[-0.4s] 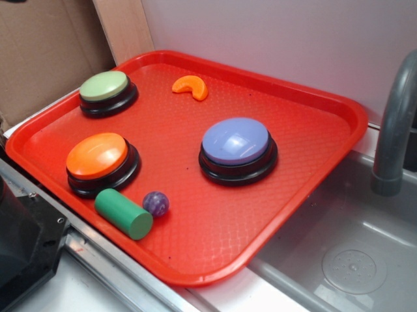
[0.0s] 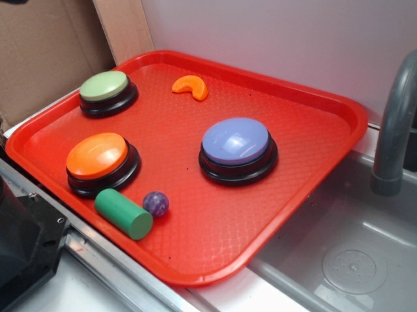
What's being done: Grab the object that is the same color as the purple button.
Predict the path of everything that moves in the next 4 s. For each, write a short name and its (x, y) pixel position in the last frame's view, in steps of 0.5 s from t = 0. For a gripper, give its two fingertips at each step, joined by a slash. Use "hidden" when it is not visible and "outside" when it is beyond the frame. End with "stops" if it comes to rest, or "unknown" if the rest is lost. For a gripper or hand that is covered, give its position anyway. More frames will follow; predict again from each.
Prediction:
purple marbled ball: (156, 204) (156, 204) (156, 204) (156, 204) (156, 204) (155, 204) (150, 197) (137, 136) (121, 44)
robot's right gripper: outside/(24, 5) (34, 57)/(70, 77) (82, 120)/(123, 142) (138, 173)/(180, 199) (153, 194)/(194, 219) (156, 204)/(194, 226) (158, 203)/(183, 216) (149, 136)/(176, 142) (125, 49)/(152, 51)

